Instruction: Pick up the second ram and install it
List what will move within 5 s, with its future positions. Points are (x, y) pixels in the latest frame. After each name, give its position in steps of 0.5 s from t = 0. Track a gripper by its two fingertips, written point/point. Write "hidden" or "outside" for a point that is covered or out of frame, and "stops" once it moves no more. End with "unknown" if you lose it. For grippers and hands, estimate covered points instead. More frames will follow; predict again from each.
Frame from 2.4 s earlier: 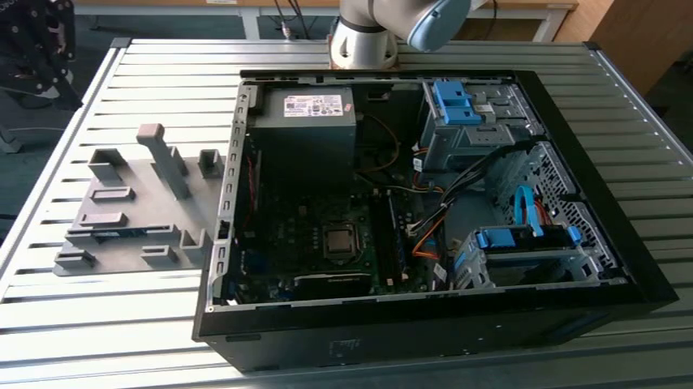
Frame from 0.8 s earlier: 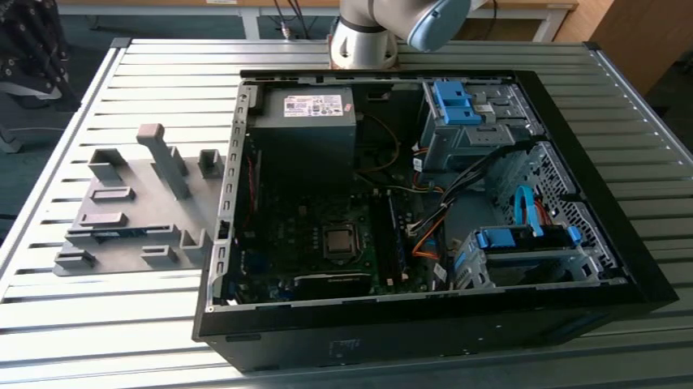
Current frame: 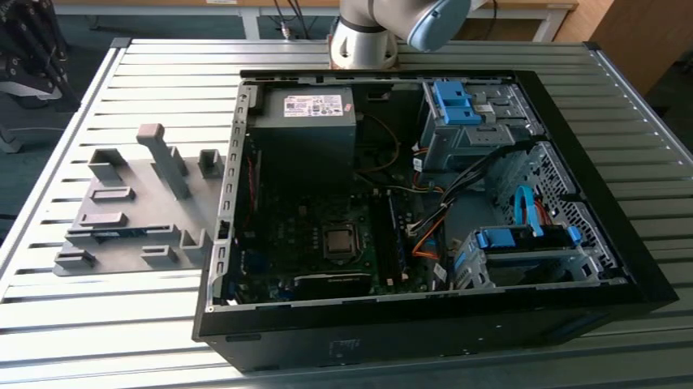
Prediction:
gripper: (72, 111)/(72, 112) (72, 111)/(72, 112) (72, 111)/(72, 112) (73, 110)/(72, 115) (74, 113)/(73, 118) (77, 115)/(74, 125) (80, 117)/(76, 130) stops

